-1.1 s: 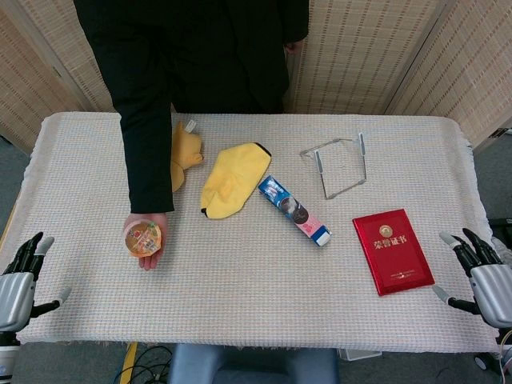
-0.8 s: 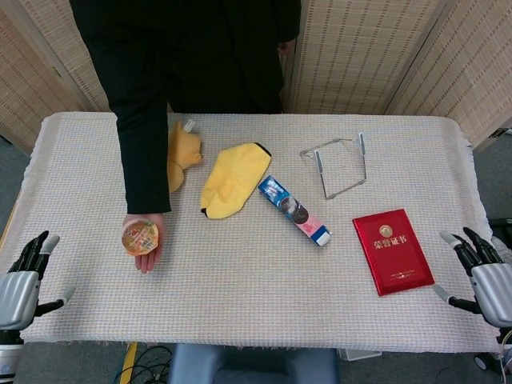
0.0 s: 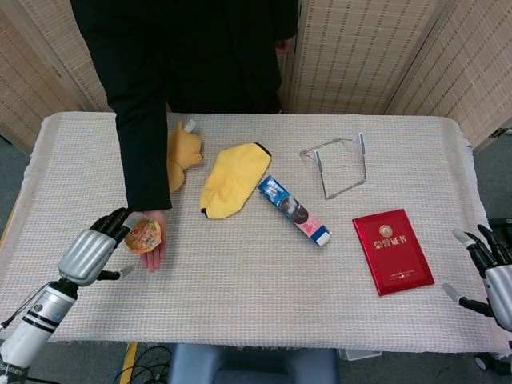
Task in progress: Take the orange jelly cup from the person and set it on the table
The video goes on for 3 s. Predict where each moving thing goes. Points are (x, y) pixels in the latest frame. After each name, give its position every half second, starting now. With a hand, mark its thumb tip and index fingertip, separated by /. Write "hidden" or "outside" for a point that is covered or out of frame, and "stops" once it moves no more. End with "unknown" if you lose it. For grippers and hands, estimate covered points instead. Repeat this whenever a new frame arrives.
orange jelly cup: (142, 235) (144, 235) (143, 234) (153, 253) (176, 282) (189, 275) (190, 252)
left robot hand: (133, 267)/(144, 215) (144, 258)/(158, 208) (145, 253)/(156, 211) (149, 271)/(170, 230) (168, 297)/(194, 262) (174, 295)/(197, 260) (159, 291)/(176, 245)
human hand on the left: (127, 238)/(146, 268) (129, 238)/(148, 267) (128, 238)/(148, 266) (128, 240)/(146, 264) (128, 243)/(145, 263) (129, 241)/(146, 262) (128, 239)/(145, 256)

